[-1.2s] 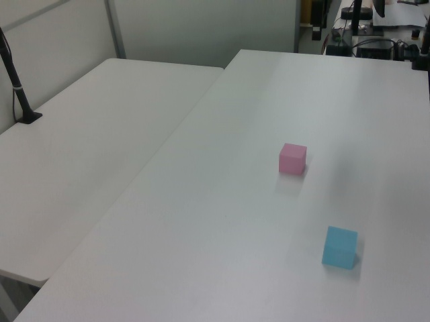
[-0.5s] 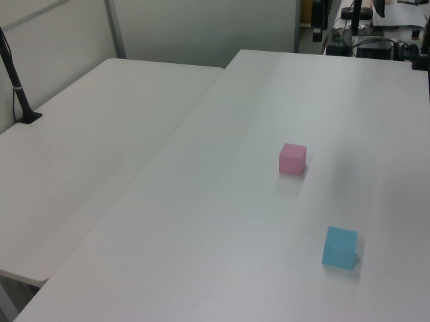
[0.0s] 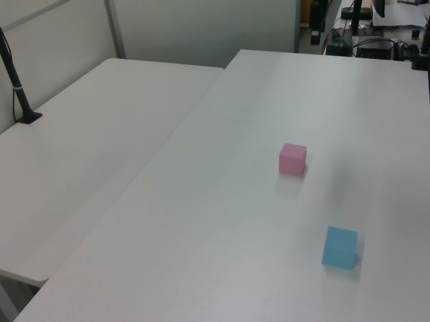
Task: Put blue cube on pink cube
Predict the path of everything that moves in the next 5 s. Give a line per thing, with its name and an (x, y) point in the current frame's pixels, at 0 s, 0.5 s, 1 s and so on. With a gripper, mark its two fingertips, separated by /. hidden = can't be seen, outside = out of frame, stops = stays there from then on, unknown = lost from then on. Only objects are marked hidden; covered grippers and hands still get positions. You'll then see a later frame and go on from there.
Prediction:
blue cube: (340, 248) (340, 248) (340, 248) (340, 248) (340, 248) (340, 248) (340, 248) (339, 248) (337, 237) (335, 190) (318, 145)
gripper: (321, 33)/(315, 45) (323, 56)/(318, 71) (372, 88)/(372, 109) (373, 138)/(373, 162) (353, 200)/(347, 228) (351, 221)/(345, 251) (353, 234)/(348, 264) (348, 244)/(345, 264) (347, 241)/(344, 260) (346, 181)/(342, 199) (333, 149)/(329, 165)

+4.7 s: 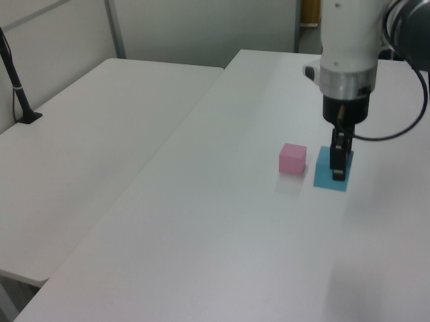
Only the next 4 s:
blue cube: (333, 169) (309, 131) (300, 95) (294, 111) (292, 133) (292, 137) (293, 141) stops
gripper: (343, 163)/(339, 180) (321, 133)/(317, 147) (308, 89)/(302, 99) (303, 104)/(297, 114) (300, 130)/(295, 141) (301, 133)/(295, 143) (301, 134)/(294, 146) (303, 129)/(294, 146) (309, 83)/(298, 98)

